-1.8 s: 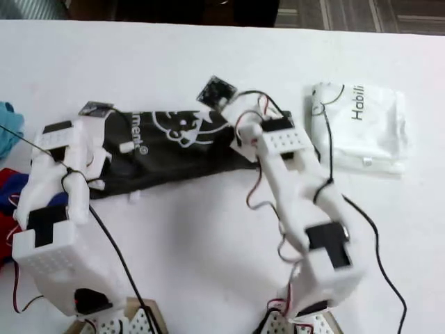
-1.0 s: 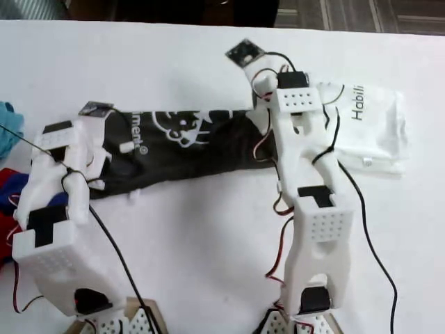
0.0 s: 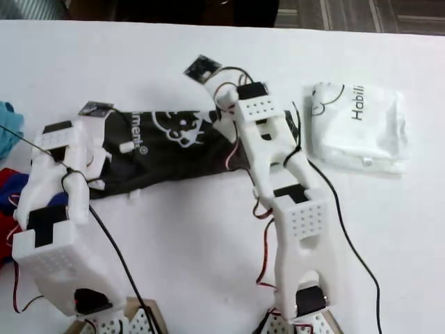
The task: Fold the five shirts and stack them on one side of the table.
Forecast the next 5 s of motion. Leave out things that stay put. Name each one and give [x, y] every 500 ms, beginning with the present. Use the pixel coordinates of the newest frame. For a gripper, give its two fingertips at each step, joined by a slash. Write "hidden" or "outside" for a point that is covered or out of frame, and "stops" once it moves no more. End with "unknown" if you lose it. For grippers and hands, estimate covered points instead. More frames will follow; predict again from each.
left gripper: [97, 177]/[90, 178] [97, 177]/[90, 178] [97, 177]/[90, 178] [97, 177]/[90, 178] [97, 177]/[90, 178] [97, 178]/[90, 178] [97, 177]/[90, 178] [94, 169]/[84, 170] [91, 149]/[73, 152] [96, 141]/[83, 142] [97, 138]/[89, 139]
right gripper: [227, 137]/[232, 134] [245, 141]/[250, 138] [263, 144]/[269, 142] [258, 147]/[264, 146] [238, 150]/[244, 148] [223, 159]/[229, 156] [218, 169]/[223, 166] [225, 156]/[231, 154] [259, 151]/[266, 148] [302, 181]/[308, 180] [328, 219]/[334, 218]

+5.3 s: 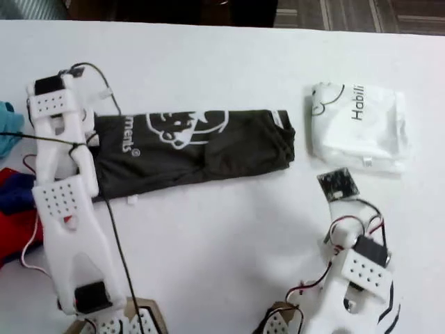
black printed shirt: [183, 150] [200, 146] [225, 145] [237, 144] stops
left gripper: [94, 141]/[88, 142] [148, 129]/[143, 128] [225, 125]/[220, 122] [259, 127]/[247, 119] [251, 119]/[232, 108] [184, 103]/[163, 97] [84, 125]/[64, 129] [68, 198]/[51, 203] [74, 222]/[58, 227] [77, 223]/[61, 229] [78, 223]/[62, 229]
right gripper: [329, 247]/[335, 248] [326, 252]/[332, 253] [326, 252]/[332, 253] [326, 252]/[332, 253] [326, 252]/[332, 253] [322, 225]/[328, 225] [282, 162]/[288, 161] [239, 141]/[244, 139] [228, 132]/[233, 130] [236, 142]/[242, 140] [254, 152]/[260, 150]

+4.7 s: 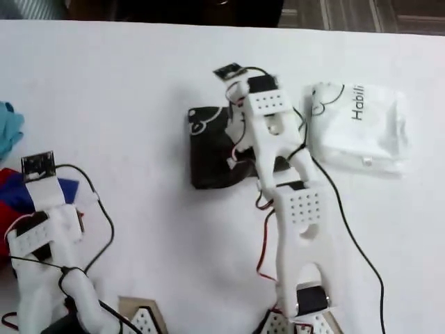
right gripper: [241, 148]/[246, 146] [263, 154]/[269, 152] [259, 142]/[264, 140] [266, 145]/[272, 143] [278, 153]/[283, 152] [287, 156]/[293, 156] [285, 145]/[294, 143] [284, 133]/[295, 131] [282, 123]/[295, 121] [283, 118]/[293, 116] [284, 112]/[291, 111]

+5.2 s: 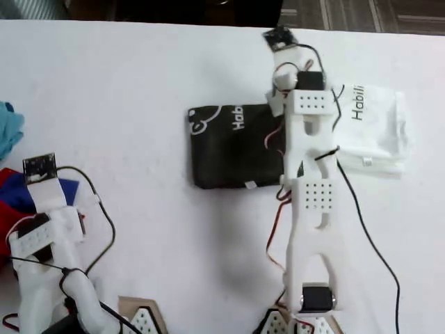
left gripper: [79, 225]/[63, 230] [74, 208]/[56, 212] [121, 131]/[99, 131] [156, 131]/[141, 130] [190, 131]/[182, 129] [189, 129]/[182, 127] [185, 121]/[173, 119] [195, 129]/[183, 126] [204, 142]/[195, 139] [203, 159]/[194, 156] [202, 176]/[194, 173]
right gripper: [280, 115]/[289, 114] [267, 120]/[281, 117] [291, 125]/[303, 124] [288, 146]/[300, 145] [286, 168]/[297, 166] [284, 175]/[295, 173] [286, 179]/[297, 177] [288, 153]/[300, 151] [286, 126]/[300, 124] [279, 124]/[293, 122] [271, 123]/[285, 120]

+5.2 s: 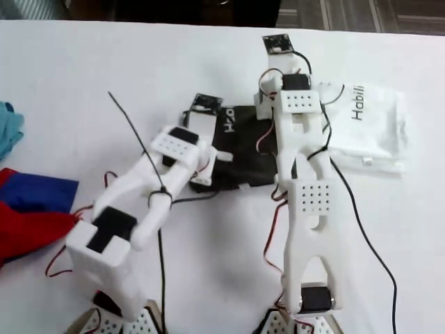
black printed shirt: [242, 146] [242, 146] [241, 145] [241, 145] [241, 145] [241, 145] [241, 145] [241, 145] [239, 146] [242, 141] [269, 133]
left gripper: [202, 183]/[193, 180] [198, 171]/[188, 167] [196, 148]/[186, 145] [197, 137]/[186, 134] [198, 137]/[187, 134] [199, 136]/[188, 134] [143, 120]/[129, 119] [111, 114]/[96, 116] [104, 114]/[89, 117] [104, 119]/[89, 122] [104, 122]/[90, 125]
right gripper: [268, 122]/[282, 120] [276, 114]/[285, 113] [273, 116]/[284, 114] [271, 128]/[286, 125] [275, 143]/[291, 140] [279, 159]/[296, 154] [274, 147]/[294, 144] [269, 142]/[292, 139] [266, 140]/[280, 138] [268, 130]/[275, 128] [295, 121]/[301, 120]

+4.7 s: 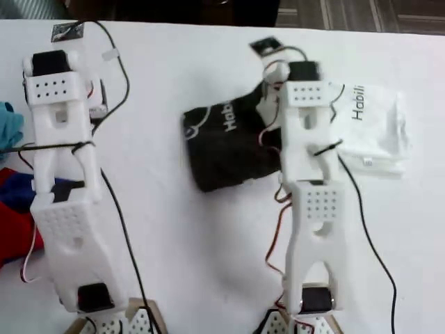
black printed shirt: [245, 137] [285, 130] [325, 122] [365, 115] [367, 118] [369, 122] stops
red and blue shirt: [29, 212] [29, 212] [29, 212] [29, 212] [29, 212] [29, 212] [29, 212] [29, 212] [32, 207] [34, 201] [83, 184]
left gripper: [104, 122]/[90, 125] [104, 122]/[90, 125] [104, 122]/[90, 125] [104, 122]/[90, 125] [99, 123]/[84, 126] [94, 123]/[78, 127] outside outside outside [38, 147]/[31, 150] [102, 136]/[95, 136]
right gripper: [270, 123]/[276, 121] [312, 120]/[318, 119] [355, 117]/[361, 117] [398, 113]/[403, 115] [400, 113]/[410, 117] [402, 113]/[417, 119] [367, 127]/[383, 130] [323, 145]/[339, 144] [311, 185]/[327, 182] [299, 224]/[315, 220] [297, 232]/[313, 227]

